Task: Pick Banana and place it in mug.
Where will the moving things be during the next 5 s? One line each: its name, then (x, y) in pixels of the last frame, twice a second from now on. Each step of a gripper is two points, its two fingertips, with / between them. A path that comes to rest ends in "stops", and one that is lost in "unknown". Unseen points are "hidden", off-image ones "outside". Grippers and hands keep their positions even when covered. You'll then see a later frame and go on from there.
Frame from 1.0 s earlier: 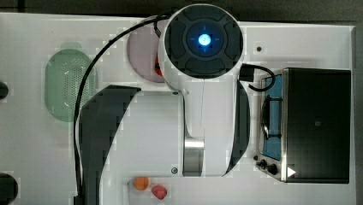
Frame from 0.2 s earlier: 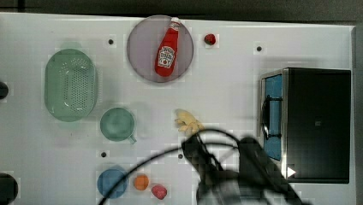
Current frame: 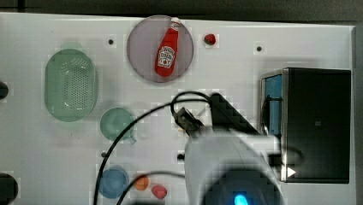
yellow peeled banana: (189, 122) hidden hidden (189, 122) (188, 116) (191, 114) hidden hidden (104, 134) (118, 131) (121, 124)
gripper: (215, 151)/(188, 122) (198, 140)/(175, 127) (196, 125)/(172, 121) (196, 133)/(175, 132) (191, 120)/(180, 120) (194, 121)/(184, 121) (196, 124)/(180, 123) (127, 138)/(113, 136) (101, 154)/(89, 150) (117, 142)/(108, 138) (118, 141)/(101, 130)

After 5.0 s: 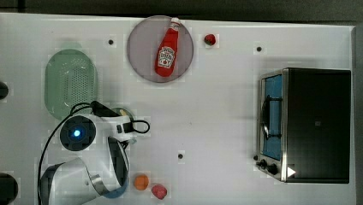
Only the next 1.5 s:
gripper: (118, 141)/(100, 130) (129, 135)/(107, 119) (161, 117)/(134, 87) (219, 131)/(197, 94)

